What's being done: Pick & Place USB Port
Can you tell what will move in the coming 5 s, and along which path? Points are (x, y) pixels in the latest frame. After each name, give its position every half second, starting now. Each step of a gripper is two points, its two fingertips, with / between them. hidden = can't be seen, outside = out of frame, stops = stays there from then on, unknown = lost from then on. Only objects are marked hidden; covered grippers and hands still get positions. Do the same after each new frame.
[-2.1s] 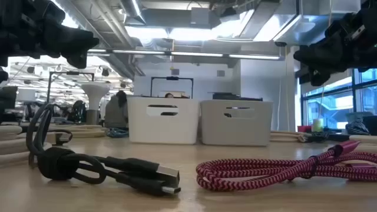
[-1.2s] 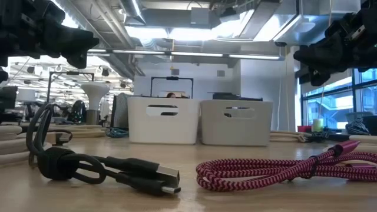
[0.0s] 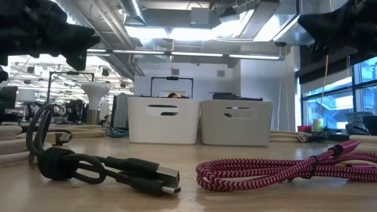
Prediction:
coiled white cable: (286, 137) (286, 137) (286, 137) (286, 137) (286, 137) (286, 137) (286, 137) (286, 132) (278, 102) (218, 40) (194, 50)
robot's left gripper: (100, 38)/(95, 32) (105, 29)/(102, 24) (110, 34)/(108, 29) (115, 42)/(114, 38) (114, 49)/(115, 44) (108, 56)/(110, 51) stops
robot's right gripper: (299, 17)/(298, 19) outside (273, 26)/(273, 27) (279, 70)/(280, 71) (281, 93)/(281, 93) (285, 121)/(284, 120) (279, 141)/(277, 138) (280, 140)/(280, 139) (273, 99)/(273, 99) (218, 17)/(218, 18) (195, 44)/(195, 45)

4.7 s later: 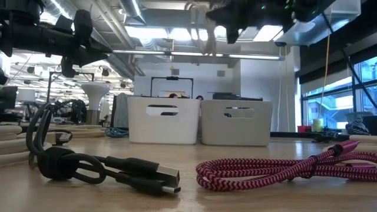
coiled white cable: (201, 29) (188, 64) (186, 93) (177, 108) (176, 114) (177, 112) (179, 111) hidden hidden hidden hidden
robot's left gripper: (108, 56)/(111, 51) (108, 56)/(111, 51) (108, 55)/(111, 51) (111, 54)/(113, 48) (111, 53)/(113, 48) (111, 53)/(113, 48) (111, 53)/(113, 48) (112, 53)/(113, 48) (113, 67)/(115, 62) (123, 86)/(126, 84) (126, 114)/(134, 112)
robot's right gripper: (205, 18)/(205, 20) (190, 53)/(191, 54) (187, 82)/(187, 83) (181, 96)/(181, 97) (180, 99)/(181, 103) (184, 71)/(183, 80) (184, 95)/(186, 102) (185, 84)/(187, 92) (225, 59)/(223, 69) (259, 48)/(257, 56) (265, 53)/(263, 62)

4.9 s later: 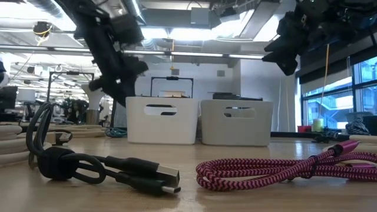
bundled blue cable: (121, 132) (123, 132) (124, 132) (123, 131) (129, 101) (152, 56) (174, 31) (168, 68) (160, 85) (153, 103) hidden
robot's left gripper: (127, 108)/(134, 107) (124, 126)/(132, 126) (128, 137)/(136, 136) (130, 136)/(131, 136) (131, 103)/(131, 103) (164, 13)/(164, 13) (166, 46)/(165, 46) (167, 69)/(166, 69) (155, 97)/(155, 97) (146, 116)/(146, 116) (152, 117)/(146, 118)
robot's right gripper: (264, 51)/(262, 60) (265, 57)/(263, 65) (265, 60)/(264, 67) (265, 60)/(264, 68) (267, 63)/(266, 71) stops

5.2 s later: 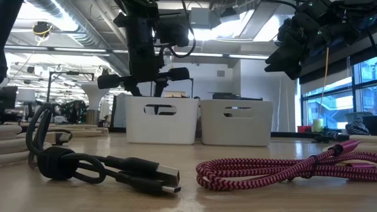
small black cable bundle: (325, 138) (325, 138) (325, 138) (325, 138) (325, 138) (325, 138) (325, 138) (316, 129) (296, 106) (265, 85) (231, 85)
robot's left gripper: (155, 116)/(145, 117) (152, 65)/(149, 65) (101, 81)/(104, 80) (90, 94)/(93, 94) (91, 94)/(94, 93) stops
robot's right gripper: (265, 63)/(265, 70) (272, 78)/(273, 84) (324, 114)/(335, 116) (324, 117)/(336, 118) (325, 126)/(337, 126) (320, 133)/(332, 132) (318, 138)/(328, 137) (322, 137)/(322, 137) (306, 117)/(306, 117) (258, 71)/(258, 71) (228, 93)/(228, 93)

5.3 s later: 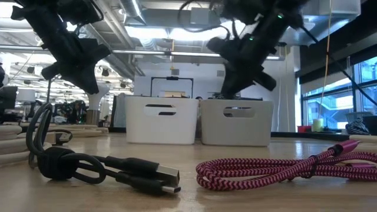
small black cable bundle: (223, 98) (230, 112) hidden hidden hidden hidden hidden hidden hidden hidden hidden
coiled white cable: (75, 131) (75, 131) (75, 131) (75, 131) (75, 131) (75, 131) (74, 130) (82, 122) (108, 94) (144, 54) (156, 50)
robot's left gripper: (93, 93)/(96, 93) (93, 94)/(96, 93) (93, 94)/(96, 93) (93, 95)/(95, 94) (86, 101)/(88, 100) (67, 126)/(70, 128) (67, 138)/(70, 139) (78, 132)/(78, 132) (116, 75)/(116, 75) (150, 41)/(150, 40) (163, 50)/(163, 50)
robot's right gripper: (222, 99)/(222, 99) (221, 114)/(221, 114) (220, 119)/(224, 119) (240, 92)/(245, 91) (273, 62)/(278, 60) (274, 59)/(279, 58) (274, 59)/(279, 57) (274, 59)/(279, 57) (276, 59)/(280, 57) (261, 53)/(265, 51) (234, 20)/(238, 21)

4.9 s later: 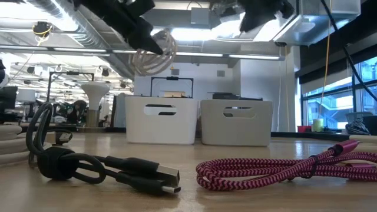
coiled white cable: (154, 53) (163, 38) (166, 34) (166, 35) (166, 35) (163, 34) (191, 42) (209, 63) (205, 88) (199, 109) (190, 116)
robot's left gripper: (162, 52)/(162, 52) (169, 40)/(169, 40) (172, 36)/(172, 36) (173, 36)/(173, 36) (172, 37)/(172, 37) (171, 39)/(171, 40) (170, 40)/(171, 41) (170, 36)/(172, 38) (171, 33)/(174, 35) stops
robot's right gripper: (240, 30)/(245, 31) outside/(214, 4) (193, 6)/(196, 10) (182, 5)/(187, 14) (170, 10)/(174, 17) (171, 16)/(171, 16) (199, 22)/(199, 22) (219, 48)/(219, 48) (210, 67)/(210, 67) (204, 91)/(204, 91) (188, 101)/(189, 101)

